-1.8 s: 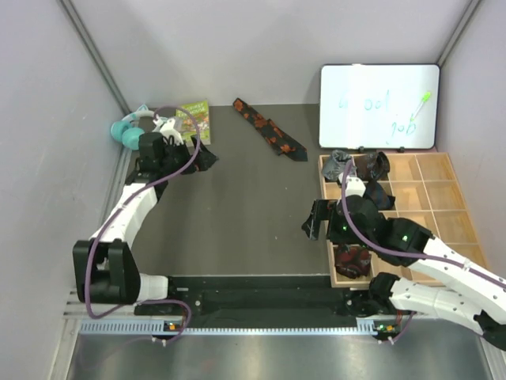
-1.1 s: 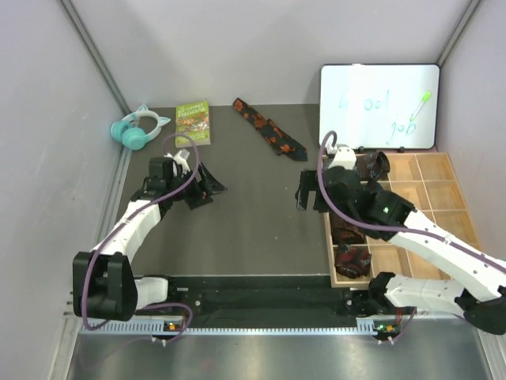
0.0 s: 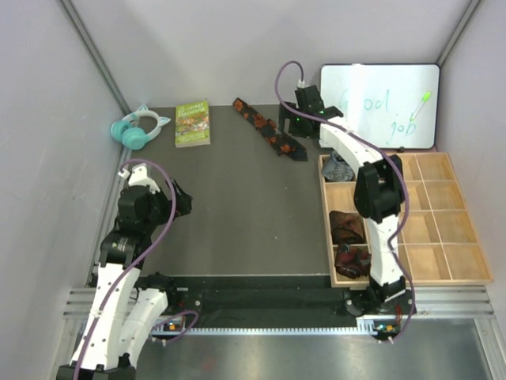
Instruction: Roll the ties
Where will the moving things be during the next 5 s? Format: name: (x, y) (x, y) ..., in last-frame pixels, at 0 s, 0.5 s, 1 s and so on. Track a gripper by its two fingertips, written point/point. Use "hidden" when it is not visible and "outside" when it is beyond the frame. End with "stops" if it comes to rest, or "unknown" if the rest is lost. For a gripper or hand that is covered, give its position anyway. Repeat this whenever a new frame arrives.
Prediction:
dark tie with orange flowers: (273, 133) (272, 133) (272, 134) (269, 135) (265, 160) (262, 204) (263, 224) (265, 227) stops
robot's left gripper: (166, 206)/(190, 197) (168, 208)/(192, 199) (168, 208)/(192, 199) (168, 208)/(192, 199) (167, 208)/(191, 199) (170, 209)/(191, 200) (186, 200)/(204, 194) (199, 188)/(217, 186) (207, 179)/(222, 180) (208, 181)/(225, 181) (207, 189)/(221, 188)
robot's right gripper: (279, 132)/(302, 135) (282, 135)/(304, 139) (281, 138)/(298, 142) (286, 147)/(287, 147) (283, 169)/(283, 169) (290, 217)/(290, 217) (286, 229)/(286, 229) (290, 232)/(314, 231) (284, 224)/(305, 224) (280, 222)/(301, 222) (280, 222)/(299, 222)

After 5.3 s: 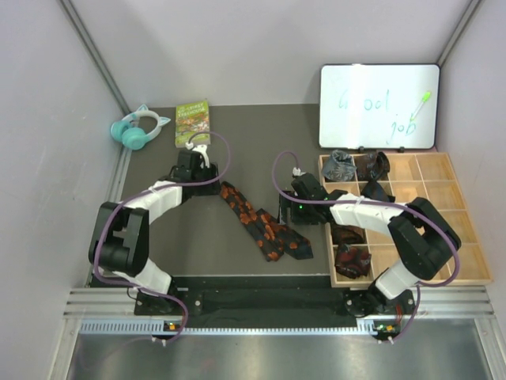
dark tie with orange flowers: (265, 228) (266, 227) (268, 226) (268, 226) (267, 225) (253, 218) (232, 207) (222, 197) (222, 199) (221, 201) (220, 204)
robot's left gripper: (207, 190)/(221, 189) (212, 186)/(225, 186) (218, 181)/(230, 181) (228, 178)/(234, 178) (234, 176)/(234, 176) (200, 147)/(200, 147) (145, 151)/(145, 151) (130, 137)/(130, 137) (137, 142)/(137, 142) (128, 163)/(128, 163) (126, 175)/(126, 175)
robot's right gripper: (279, 222)/(298, 222) (277, 221)/(297, 221) (275, 221)/(293, 221) (273, 221)/(292, 220) (273, 220)/(291, 220) (273, 220)/(290, 220) (273, 220)/(290, 220) (269, 221)/(286, 221) (268, 222)/(283, 221) (273, 243)/(298, 235) (286, 239)/(290, 238)

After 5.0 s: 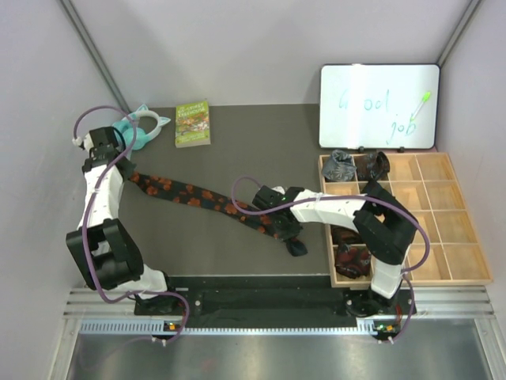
dark tie with orange flowers: (220, 204) (231, 203) (261, 194) (284, 199) (291, 206) (296, 211) stops
robot's left gripper: (126, 176)/(126, 176) (131, 182)/(131, 182) (158, 210)/(158, 210) (161, 231)/(170, 218) (165, 226)/(186, 210) (166, 220)/(185, 206) (168, 218)/(184, 204) (168, 220)/(183, 206) (169, 223)/(182, 210) (172, 226)/(181, 216) (182, 233)/(188, 227)
robot's right gripper: (287, 239)/(290, 238) (302, 217)/(303, 217) (352, 193)/(352, 193) (376, 196)/(377, 196) (362, 190)/(394, 191) (368, 194)/(390, 209) (374, 188)/(384, 206) (378, 185)/(386, 200) (379, 187)/(383, 194) (381, 190)/(381, 190) (381, 190)/(381, 190)

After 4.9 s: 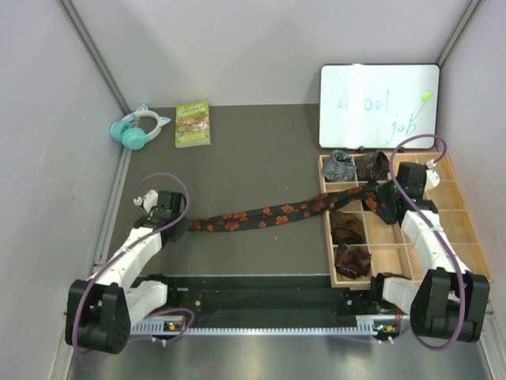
dark tie with orange flowers: (296, 211) (297, 211) (300, 210) (305, 206) (304, 206) (302, 206) stops
robot's left gripper: (180, 232)/(186, 226) (186, 229)/(193, 223) (192, 215)/(197, 212) (192, 214)/(192, 214) (183, 216)/(183, 216) (180, 218)/(180, 218) (179, 210)/(179, 210) (178, 199)/(178, 199) stops
robot's right gripper: (381, 190)/(381, 190) (381, 190)/(381, 190) (382, 191)/(382, 191) (386, 182)/(386, 182) (383, 182)/(383, 182) (377, 180)/(377, 180) (372, 179)/(372, 179) (365, 186)/(373, 195) (367, 193)/(381, 211) (363, 215)/(373, 234) (373, 220)/(374, 221)

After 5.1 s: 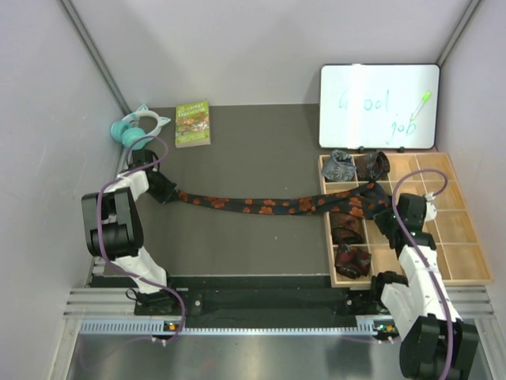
robot's left gripper: (178, 198)/(178, 198) (176, 203)/(176, 203) (169, 226)/(182, 211) (189, 188)/(197, 184) (222, 182)/(225, 181) (234, 190)/(236, 190) (238, 200)/(240, 200) (239, 208)/(240, 208) (238, 210)/(239, 210) (228, 207)/(240, 206) (164, 202)/(177, 193)
robot's right gripper: (377, 217)/(377, 217) (396, 200)/(396, 200) (390, 213)/(392, 214) (379, 191)/(397, 206) (287, 217)/(288, 217) (252, 228)/(252, 228) (248, 234)/(248, 234) (247, 228)/(247, 228) (250, 219)/(250, 219) (246, 220)/(248, 220) (246, 215)/(251, 215)

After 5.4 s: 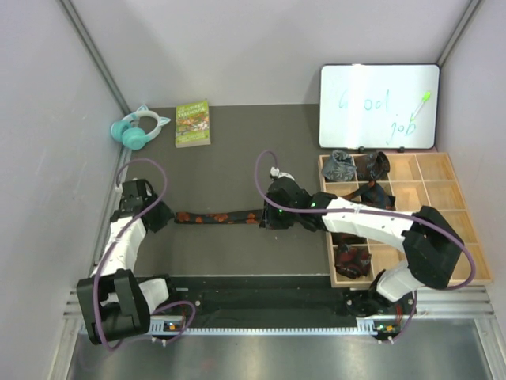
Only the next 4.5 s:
robot's left gripper: (166, 222)/(173, 216) (172, 220)/(179, 214) (174, 222)/(182, 215) (175, 218)/(183, 212) (176, 215)/(180, 211) (178, 214)/(178, 214) (177, 210)/(178, 210) (176, 204)/(177, 204) (182, 206)/(182, 206) (175, 202)/(175, 202)
robot's right gripper: (261, 224)/(266, 224) (261, 224)/(266, 224) (259, 225)/(264, 225) (259, 223)/(264, 223) (260, 225)/(265, 225) (232, 216)/(234, 215) (198, 220)/(198, 220) (194, 222)/(194, 222) (199, 212)/(199, 212) (201, 216)/(202, 216)

